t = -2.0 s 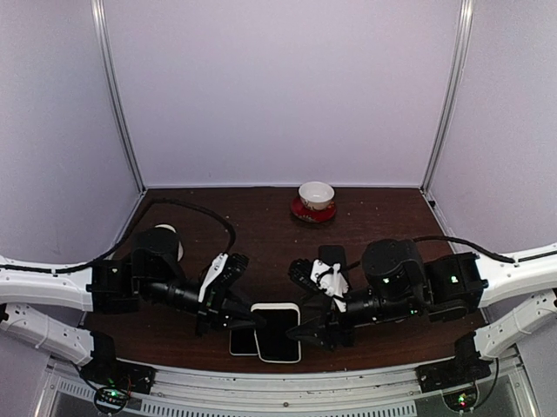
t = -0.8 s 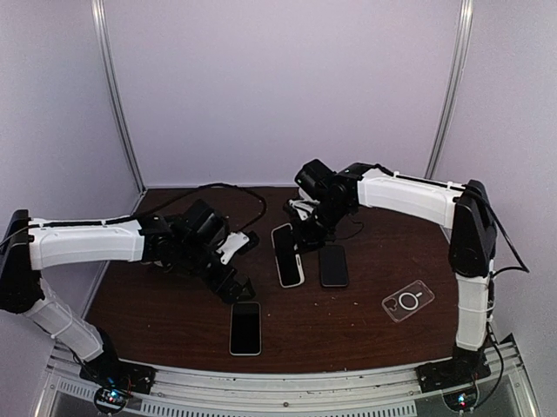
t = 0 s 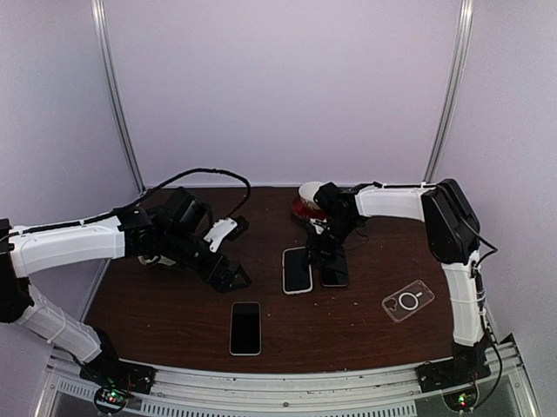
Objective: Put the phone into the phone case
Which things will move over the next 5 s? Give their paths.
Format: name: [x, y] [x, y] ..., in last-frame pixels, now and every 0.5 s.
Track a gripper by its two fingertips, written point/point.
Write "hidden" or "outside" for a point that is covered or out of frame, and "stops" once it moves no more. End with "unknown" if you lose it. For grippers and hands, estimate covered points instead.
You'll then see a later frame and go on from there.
clear phone case with white ring: [408, 301] [408, 301] [408, 301] [409, 301] [384, 319] [318, 329] [316, 323] [316, 323] [316, 323] [324, 326] [338, 325]
right gripper: [307, 262]/[316, 266] [325, 249]/[344, 249] [386, 296]/[408, 293] [383, 308]/[394, 307] [360, 313]/[368, 312] [298, 314]/[305, 316] [296, 290]/[311, 297] [307, 314]/[316, 315] [313, 324]/[320, 323] [326, 322]/[332, 323] [341, 324]/[347, 323]

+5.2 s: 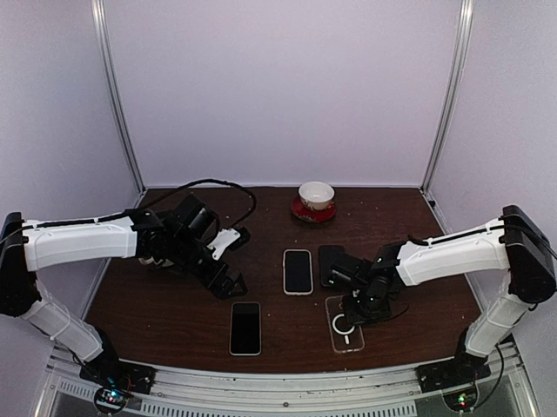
black phone with silver edge: [245, 328] [245, 328] [245, 328] [245, 328] [248, 328] [266, 331] [305, 345] [304, 344] [303, 344] [301, 330] [313, 273]
left gripper: [230, 296]/[246, 291] [229, 295]/[245, 290] [210, 272]/[223, 261] [193, 261]/[202, 246] [194, 261]/[203, 246] [195, 261]/[205, 247] stops
right gripper: [348, 325]/[354, 323] [346, 326]/[353, 324] [254, 330]/[279, 321] [220, 354]/[261, 347] [226, 353]/[265, 346] [251, 355]/[285, 343] [289, 366]/[324, 351] [283, 355]/[320, 339] [287, 349]/[318, 336] [290, 338]/[313, 327] [303, 285]/[311, 280]

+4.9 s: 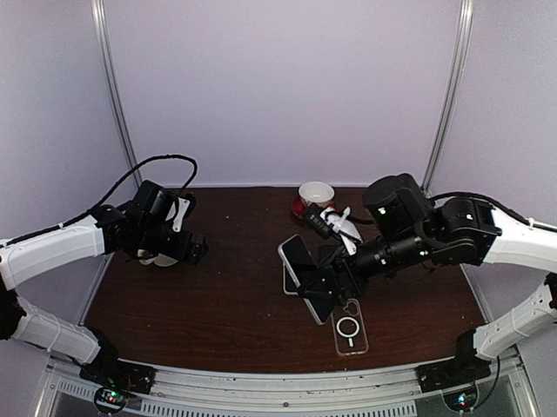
black phone with silver edge: [308, 279] [333, 250] [343, 268] [320, 265] [304, 264] [293, 258] [283, 250] [264, 228] [269, 233] [292, 258] [288, 288]
left gripper: [197, 263]/[207, 249] [197, 263]/[208, 249] [208, 260]/[219, 248] [258, 231]/[260, 225] [274, 239]/[282, 233] [280, 250]/[287, 236] [276, 243]/[276, 236] [240, 226]/[239, 221] [239, 235]/[238, 226] [228, 287]/[233, 252] [251, 313]/[256, 290]
right gripper: [298, 292]/[306, 288] [325, 259]/[331, 251] [332, 275]/[339, 268] [316, 277]/[324, 268] [303, 279]/[313, 269] [294, 277]/[307, 266] [295, 276]/[308, 260] [288, 261]/[305, 232] [288, 253]/[297, 246] [319, 270]/[323, 261] [316, 290]/[318, 281]

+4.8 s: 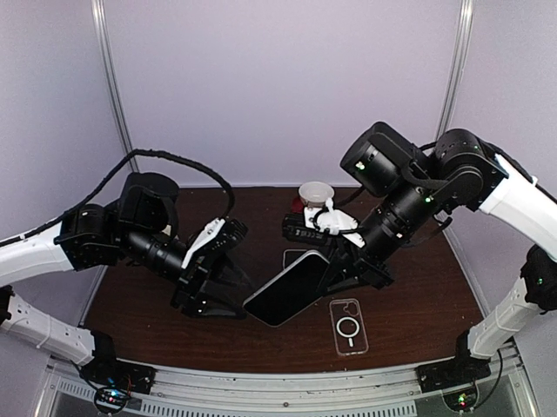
black phone with silver edge: [289, 288] [287, 286] [284, 262] [282, 215] [281, 210] [284, 212] [321, 247] [359, 290] [351, 307] [348, 321] [350, 325]
left gripper: [246, 315]/[253, 288] [259, 309]/[260, 296] [270, 284]/[266, 277] [277, 237]/[272, 225] [278, 235]/[272, 222] [276, 248]/[267, 226] [254, 263]/[257, 240] [229, 272]/[245, 256] [228, 274]/[245, 260] stops
right gripper: [318, 292]/[319, 282] [313, 286]/[315, 277] [290, 263]/[296, 259] [251, 220]/[263, 226] [249, 214]/[262, 221] [251, 218]/[264, 225] [299, 263]/[317, 263] [348, 315]/[374, 309] [338, 323]/[367, 317] [333, 331]/[365, 325] [334, 334]/[366, 328]

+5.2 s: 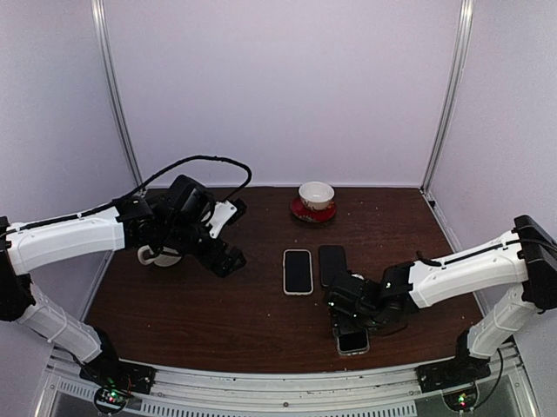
clear phone case with white ring: [350, 328] [349, 330] [349, 331] [349, 331] [349, 331] [349, 331] [349, 331] [349, 331] [350, 333] [353, 341] [353, 341]
black phone with silver edge: [350, 325] [349, 327] [349, 328] [349, 328] [349, 328] [349, 328] [349, 328] [349, 328] [350, 331] [353, 340] [353, 341]
left gripper: [227, 275]/[245, 262] [227, 275]/[246, 262] [227, 275]/[246, 262] [227, 275]/[246, 262] [227, 276]/[247, 263] [228, 277]/[248, 265] [244, 282]/[264, 272] [303, 293]/[323, 286] [327, 300]/[346, 291] [317, 313]/[337, 303] [293, 300]/[312, 289]
right gripper: [333, 334]/[366, 328] [333, 338]/[366, 332] [333, 341]/[367, 333] [338, 341]/[371, 333] [360, 336]/[380, 330] [364, 344]/[382, 338] [370, 350]/[388, 344] [382, 358]/[399, 353] [377, 360]/[393, 356] [375, 355]/[390, 350] [357, 348]/[376, 341]

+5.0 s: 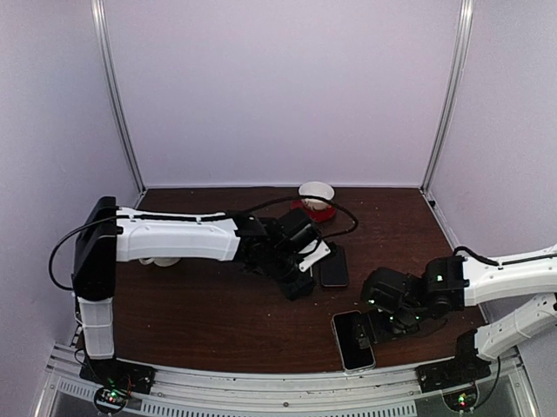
clear phone case with white ring: [353, 341] [353, 341] [353, 342] [346, 344] [331, 335] [308, 308] [307, 306] [304, 320] [303, 324] stops
black phone with silver edge: [353, 341] [353, 341] [353, 341] [346, 343] [331, 334] [308, 307] [307, 305] [304, 320] [303, 324] stops
left gripper: [295, 299]/[314, 288] [269, 316]/[287, 306] [268, 315]/[286, 305] [266, 315]/[284, 304] [265, 311]/[284, 296] [281, 302]/[291, 287] [286, 295]/[293, 281] [300, 311]/[303, 299] [299, 320]/[300, 310] [299, 322]/[299, 313] [298, 325]/[298, 315]
right gripper: [359, 347]/[376, 341] [327, 355]/[369, 342] [338, 366]/[372, 356] [332, 366]/[365, 354] [322, 356]/[351, 344] [296, 322]/[319, 312] [296, 319]/[319, 309] [306, 332]/[320, 317] [313, 331]/[324, 307] [311, 327]/[318, 310] [310, 323]/[312, 313]

